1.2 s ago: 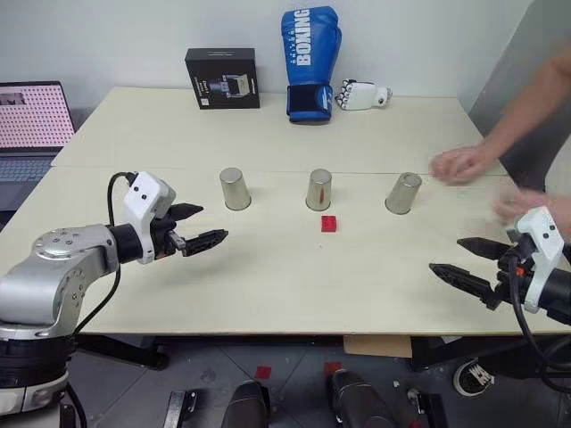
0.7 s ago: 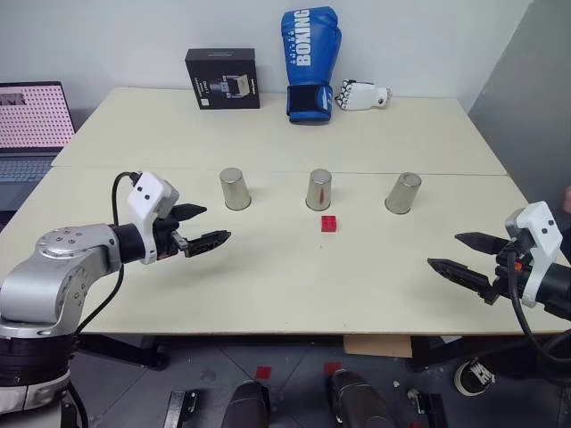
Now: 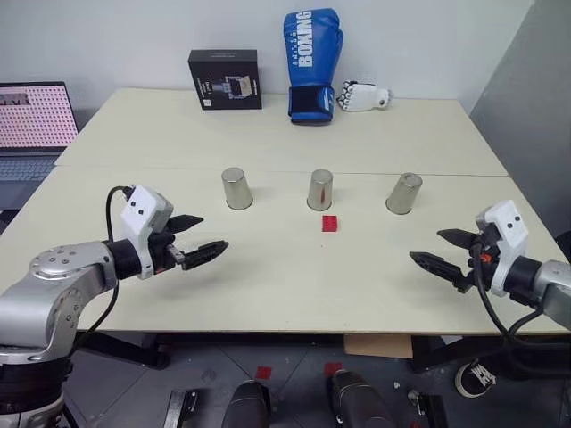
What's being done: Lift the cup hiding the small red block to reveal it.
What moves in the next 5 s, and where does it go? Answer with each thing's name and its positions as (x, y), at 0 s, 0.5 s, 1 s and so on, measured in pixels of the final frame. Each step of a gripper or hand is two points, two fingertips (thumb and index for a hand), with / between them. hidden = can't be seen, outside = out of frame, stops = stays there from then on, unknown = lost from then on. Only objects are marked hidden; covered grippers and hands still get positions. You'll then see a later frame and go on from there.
steel cup: (319, 190) (319, 190) (323, 205) (363, 210) (413, 202) (407, 204) (407, 204) (407, 204) (409, 198) (422, 196) (441, 210)
steel cup: (402, 193) (402, 193) (399, 193) (370, 192) (329, 191) stops
small red block: (328, 224) (328, 224) hidden hidden hidden hidden hidden hidden hidden (403, 212) (403, 212)
left gripper: (203, 219)/(228, 243) (204, 216)/(230, 240) (203, 215)/(229, 240) (200, 215)/(226, 241) (196, 216)/(222, 241) (207, 219)/(232, 245) (273, 220)/(294, 254) (317, 221)/(336, 260) (324, 220)/(343, 258) (321, 217)/(341, 255) (318, 215)/(337, 252)
right gripper: (437, 233)/(410, 253) (436, 235)/(411, 257) (435, 234)/(410, 256) (430, 232)/(405, 254) (423, 231)/(398, 254) (423, 229)/(398, 250) (426, 214)/(398, 230) (425, 202)/(393, 212) (424, 190)/(391, 197) (438, 187)/(407, 192) (455, 198)/(422, 202)
hand on the left: outside (386, 144)/(369, 144) (360, 190)/(335, 191) (375, 215)/(341, 216) (425, 199)/(390, 200) (423, 202)/(384, 202) outside outside outside outside outside
hand on the right: outside outside outside (381, 189)/(356, 197) (350, 186)/(326, 198) (411, 185)/(384, 207) outside outside outside outside outside

